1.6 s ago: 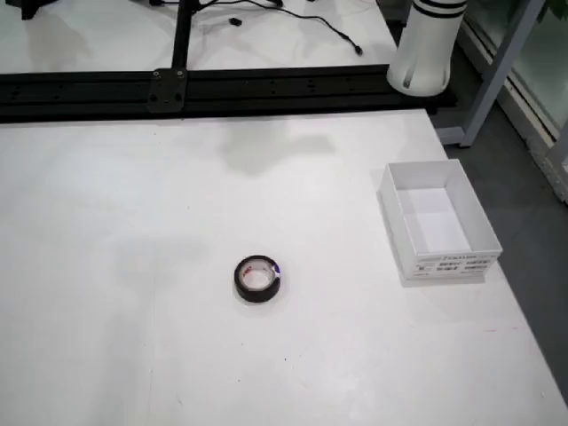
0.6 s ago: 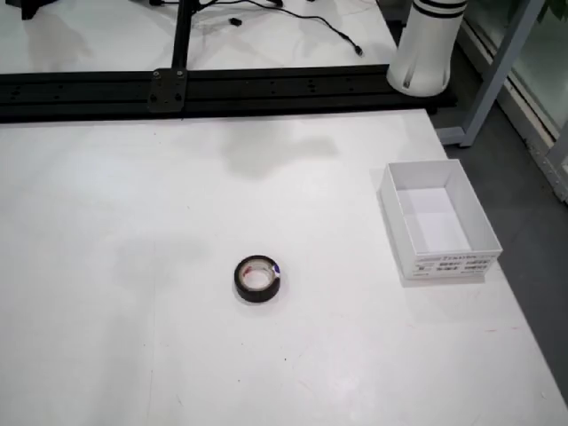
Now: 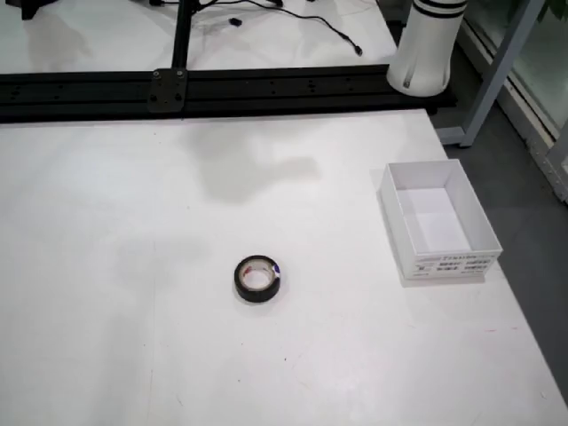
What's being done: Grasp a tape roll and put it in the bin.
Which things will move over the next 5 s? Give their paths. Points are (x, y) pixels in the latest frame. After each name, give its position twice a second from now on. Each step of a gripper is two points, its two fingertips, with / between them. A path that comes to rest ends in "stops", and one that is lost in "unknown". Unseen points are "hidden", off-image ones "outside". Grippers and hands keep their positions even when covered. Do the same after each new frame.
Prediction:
black tape roll: (257, 279) (257, 279) (257, 279) (257, 279) (257, 279) (257, 279) (257, 279) (257, 279) (257, 279) (258, 281) (263, 292)
robot gripper with red fingers: outside outside outside (280, 133)/(296, 142) (274, 172)/(287, 184) (267, 203)/(276, 217) (259, 228)/(268, 245) (256, 247)/(266, 266) (255, 267)/(266, 286) (257, 281)/(267, 297) (258, 290)/(267, 302)

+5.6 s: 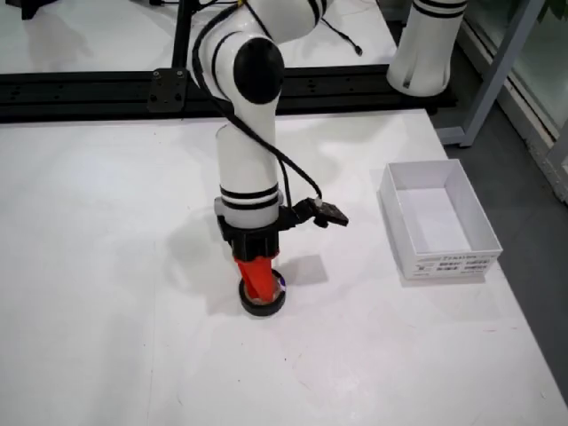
black tape roll: (263, 292) (260, 289) (259, 290) (259, 290) (259, 290) (259, 290) (261, 290) (258, 290) (295, 250) (344, 200) (391, 153)
robot gripper with red fingers: (253, 297)/(267, 301) (253, 292)/(259, 297) (249, 288)/(255, 296) (257, 290)/(263, 297) (261, 288)/(269, 299) (261, 291)/(270, 303) (262, 298)/(271, 310) (258, 295)/(266, 305) (298, 252)/(307, 260) (349, 200)/(361, 206) (399, 151)/(413, 156)

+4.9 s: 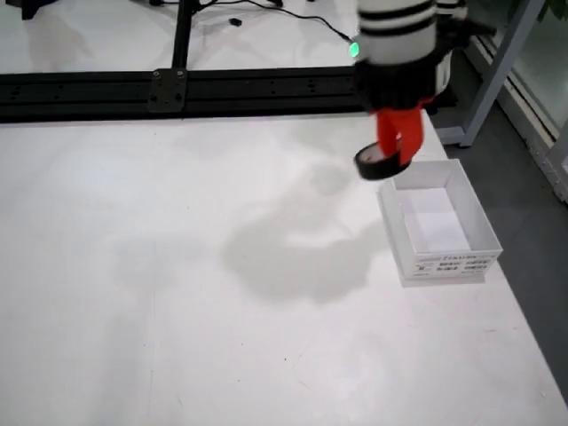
black tape roll: (382, 160) (426, 124) (433, 141) (431, 170) (435, 190) (425, 209) (418, 217) stops
robot gripper with red fingers: (390, 158)/(404, 163) (435, 121)/(450, 127) (443, 138)/(457, 143) (440, 170)/(454, 172) (444, 190)/(459, 193) (433, 209)/(447, 211) (434, 209)/(447, 210) (446, 188)/(452, 189) (415, 127)/(421, 128) (373, 58)/(380, 58) outside

